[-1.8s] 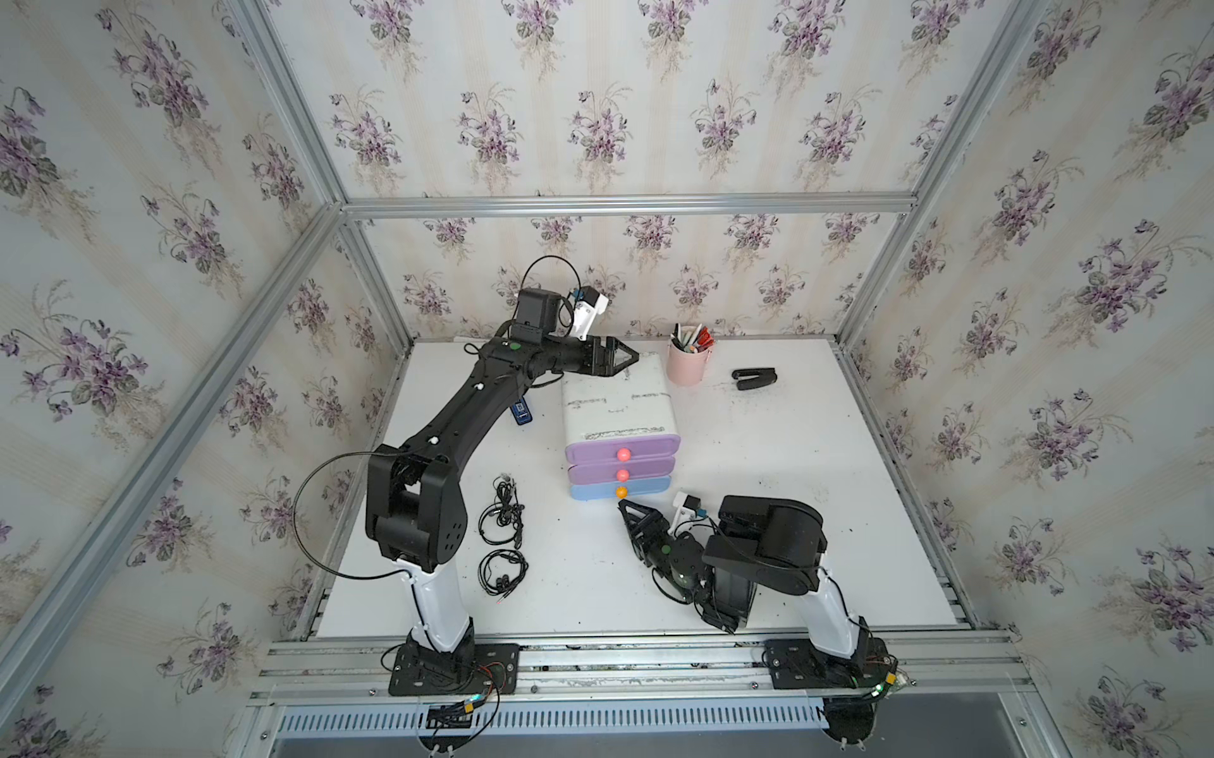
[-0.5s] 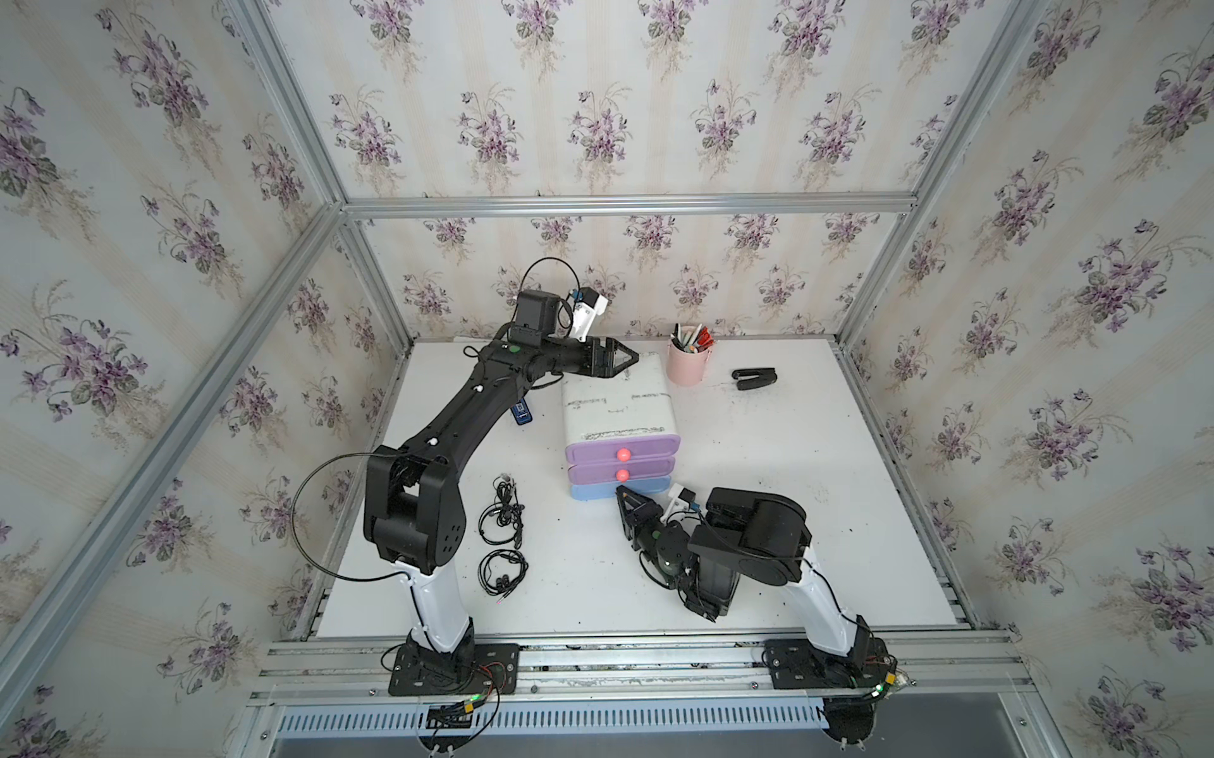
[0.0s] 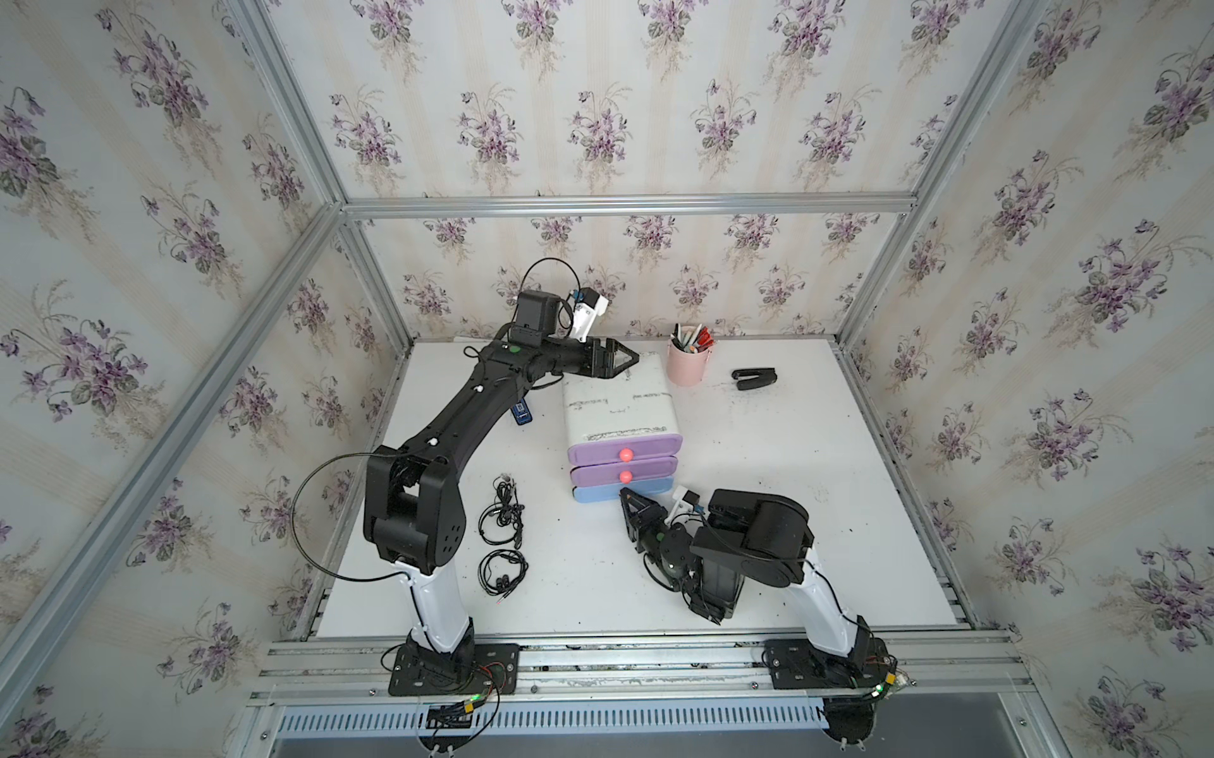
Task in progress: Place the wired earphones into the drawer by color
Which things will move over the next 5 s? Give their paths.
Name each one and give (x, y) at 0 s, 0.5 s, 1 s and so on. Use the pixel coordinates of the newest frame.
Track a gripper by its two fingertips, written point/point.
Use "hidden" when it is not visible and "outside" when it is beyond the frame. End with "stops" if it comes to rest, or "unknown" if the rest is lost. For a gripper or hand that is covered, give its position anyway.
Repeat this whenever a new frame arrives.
robot's left gripper: (611, 360)/(637, 362) (611, 360)/(637, 364) (610, 359)/(636, 363) (607, 358)/(633, 362) (606, 357)/(632, 361) (604, 355)/(632, 358) (579, 347)/(611, 341) (577, 343)/(606, 339) (575, 351)/(604, 348) stops
robot's right gripper: (626, 501)/(627, 507) (629, 500)/(629, 507) (618, 500)/(620, 509) (603, 500)/(606, 508) (604, 525)/(606, 528) (624, 535)/(630, 542) (625, 519)/(626, 520) (621, 489)/(621, 490) (640, 468)/(640, 469) (638, 498)/(642, 507) (623, 511)/(627, 524)

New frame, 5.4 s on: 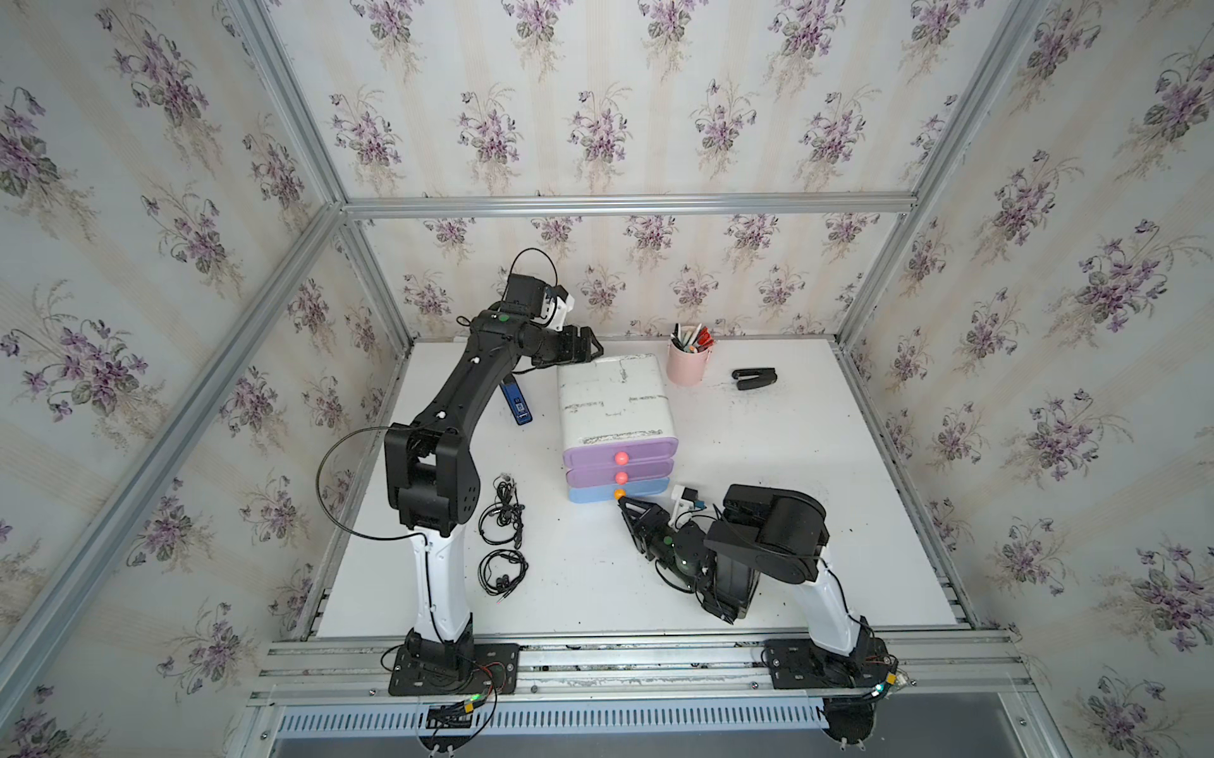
robot's left gripper: (570, 356)/(603, 351) (571, 356)/(604, 351) (571, 355)/(603, 350) (569, 362)/(603, 356) (569, 357)/(604, 350) (569, 359)/(604, 352) (570, 362)/(605, 355) (570, 353)/(605, 347) (594, 345)/(605, 345) (598, 356)/(608, 357) (597, 357)/(607, 357)

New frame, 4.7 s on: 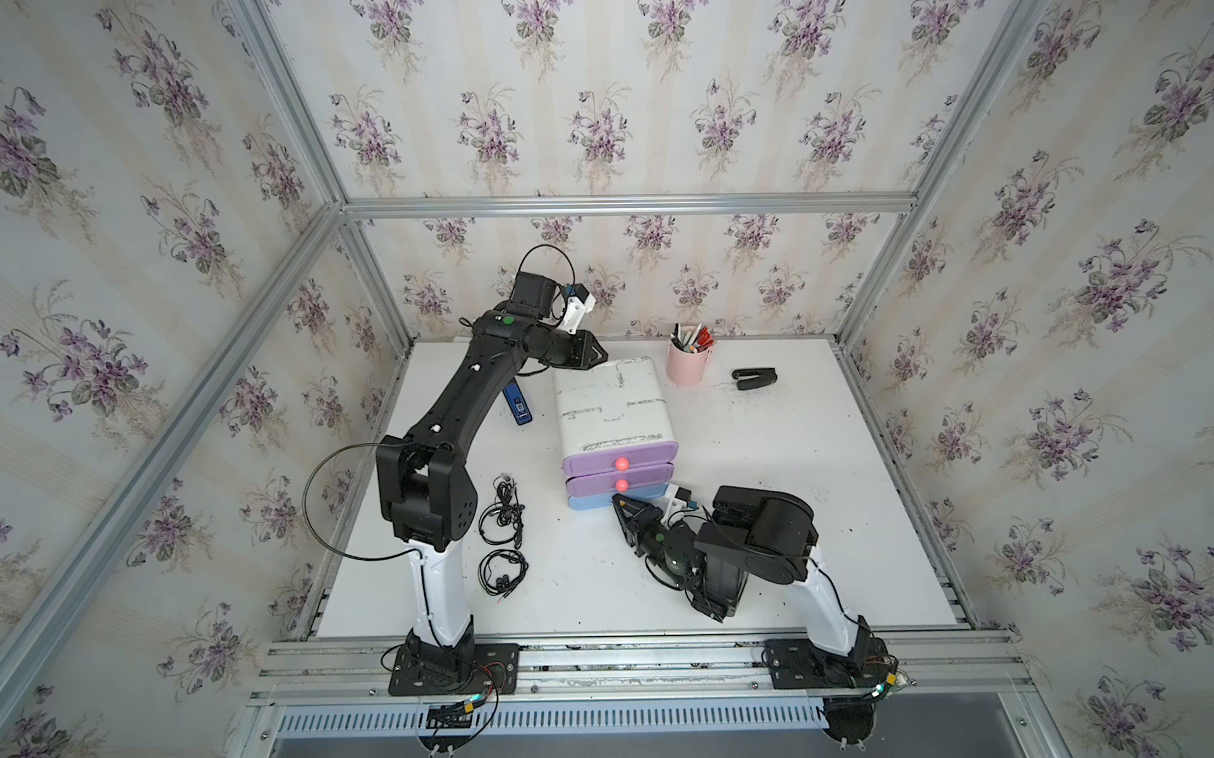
blue drawer with orange knob: (616, 474) (616, 474) (617, 474) (618, 474) (621, 478) (624, 488) (629, 506) stops
robot's left gripper: (598, 356)/(608, 357) (593, 354)/(605, 354) (600, 367)/(606, 366) (601, 362)/(606, 362) (601, 363)/(606, 362) (602, 362)/(607, 362) (602, 361)/(607, 360) (601, 360)/(607, 360) (583, 352)/(612, 350) (560, 327)/(598, 325) (486, 505)/(536, 499)
robot's right gripper: (619, 503)/(620, 509) (619, 503)/(620, 509) (619, 503)/(620, 509) (621, 505)/(622, 512) (625, 513)/(626, 519) (629, 520)/(630, 527) (637, 544)/(638, 551) (630, 563)/(630, 570) (644, 553)/(641, 572) (634, 529)/(631, 549) (703, 432)/(721, 447)

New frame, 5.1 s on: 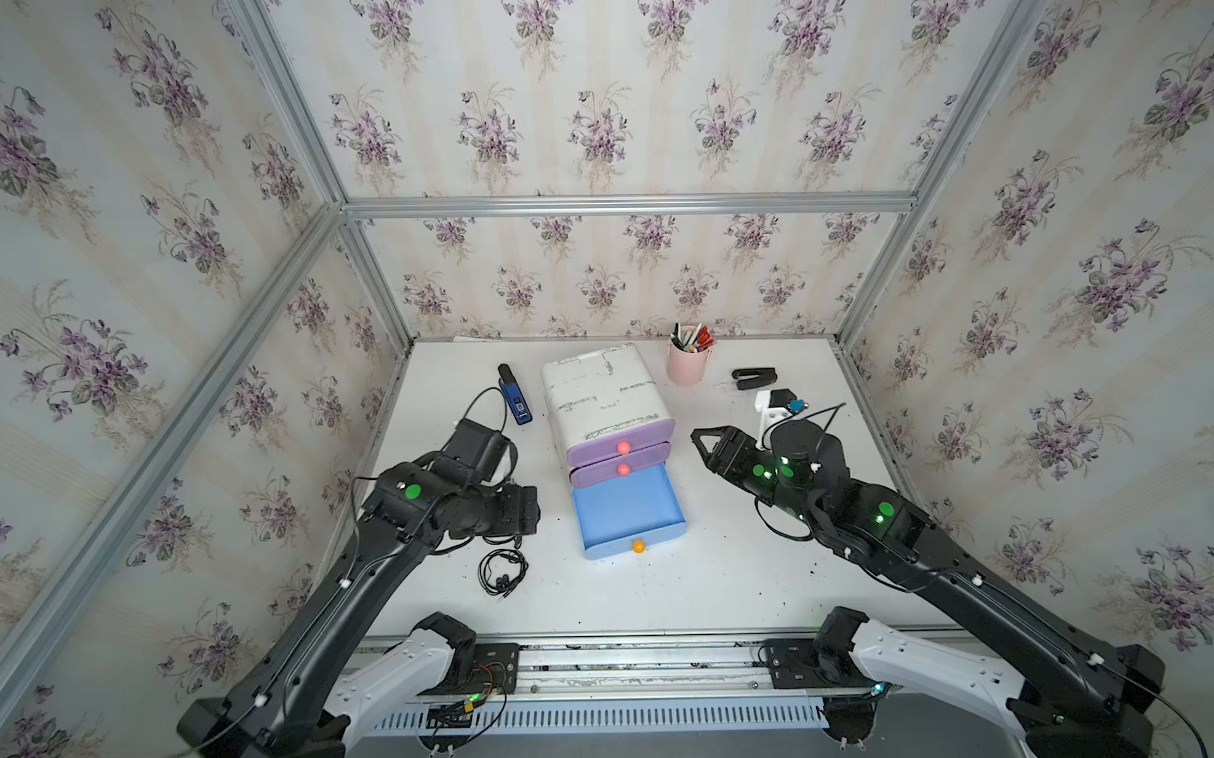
coiled black wired earphones: (503, 572) (503, 572) (503, 572) (505, 572) (510, 569) (519, 546) (537, 500) (591, 479) (604, 476) stops
robot's left gripper: (490, 520)/(538, 516) (519, 561)/(550, 558) (519, 564)/(546, 562) (524, 571)/(540, 570) (530, 564)/(533, 564) (536, 547)/(539, 547) (553, 496)/(555, 496) (596, 480)/(597, 481) (605, 476)/(605, 478) stops
robot's right gripper: (694, 434)/(714, 446) (680, 439)/(701, 447) (675, 441)/(695, 449) (677, 446)/(696, 454) (677, 448)/(696, 456) (675, 449)/(694, 457) (663, 434)/(680, 439) (651, 420)/(663, 412) (634, 453)/(641, 437) (606, 462)/(612, 444) (591, 459)/(594, 450)

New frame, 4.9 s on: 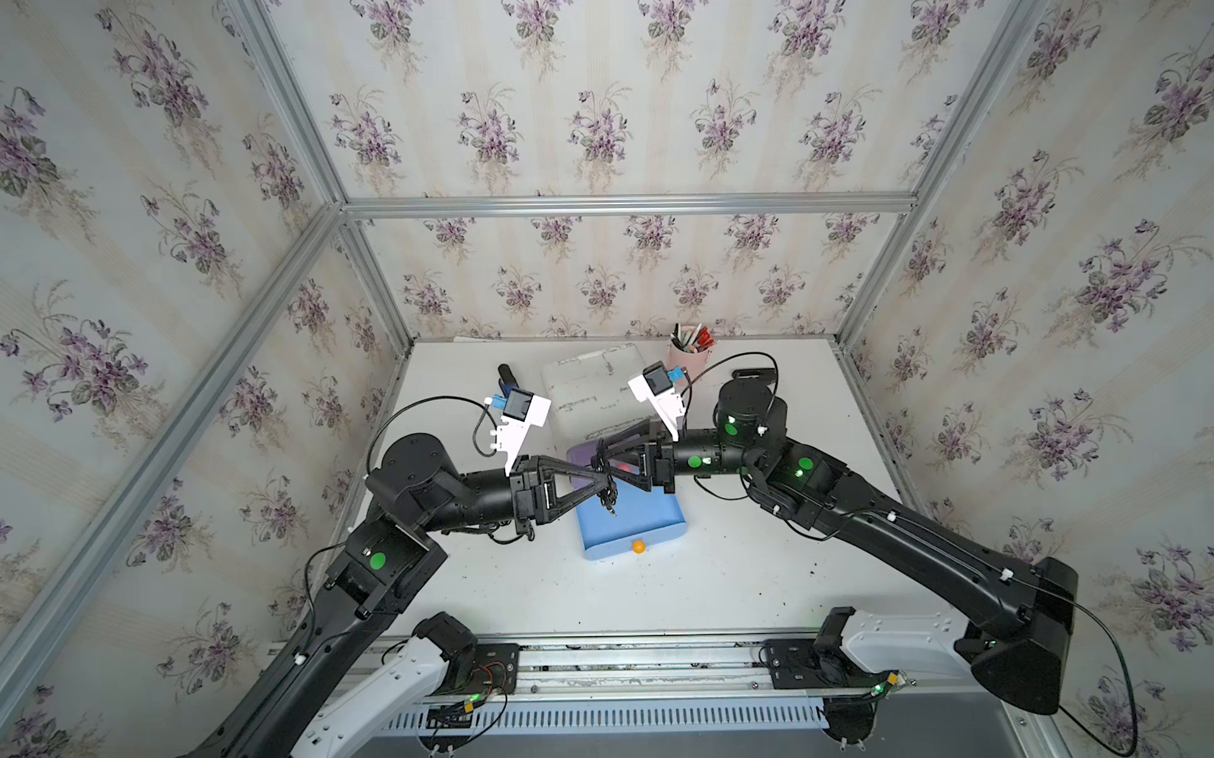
coiled black wired earphones: (605, 476) (609, 468) (624, 470) (653, 496) stops
robot's left gripper: (605, 478)/(606, 478) (602, 477)/(607, 483) (567, 469)/(594, 492) (535, 476)/(577, 493) (519, 485)/(564, 500) (517, 488)/(563, 502) (514, 490)/(561, 504) (510, 492)/(557, 504) (505, 497)/(554, 507) stops
robot's right gripper: (592, 463)/(596, 450) (595, 451)/(595, 450) (625, 459)/(626, 458) (665, 491)/(667, 491) (664, 496)/(666, 496) (663, 497)/(665, 498) (661, 501)/(668, 503) (654, 492)/(668, 496) (667, 488)/(677, 491) (664, 490)/(673, 493) (656, 491)/(664, 493)

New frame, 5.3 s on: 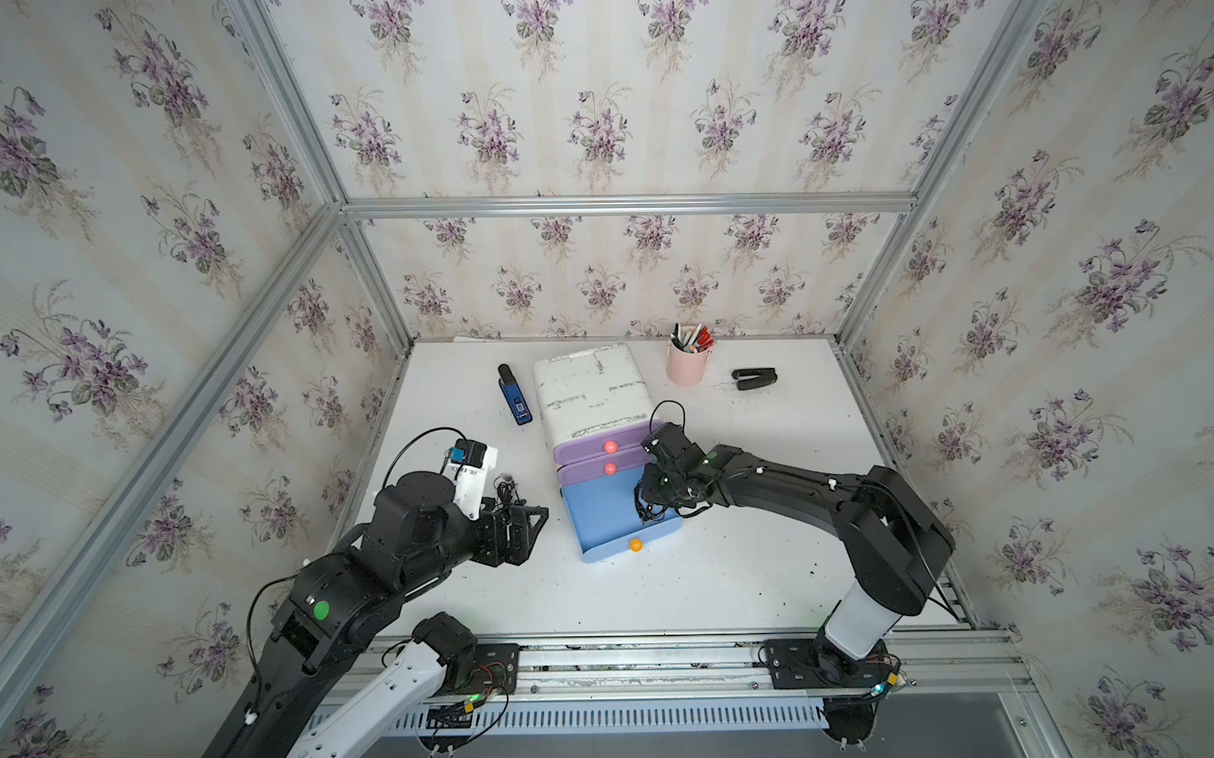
robot's left gripper: (498, 502)/(548, 512) (497, 504)/(547, 513) (496, 504)/(547, 514) (493, 507)/(544, 517) (493, 510)/(544, 519) (471, 528)/(526, 518) (506, 541)/(537, 529) (512, 534)/(534, 524) (513, 529)/(532, 521) (518, 526)/(522, 525) (521, 516)/(523, 515)

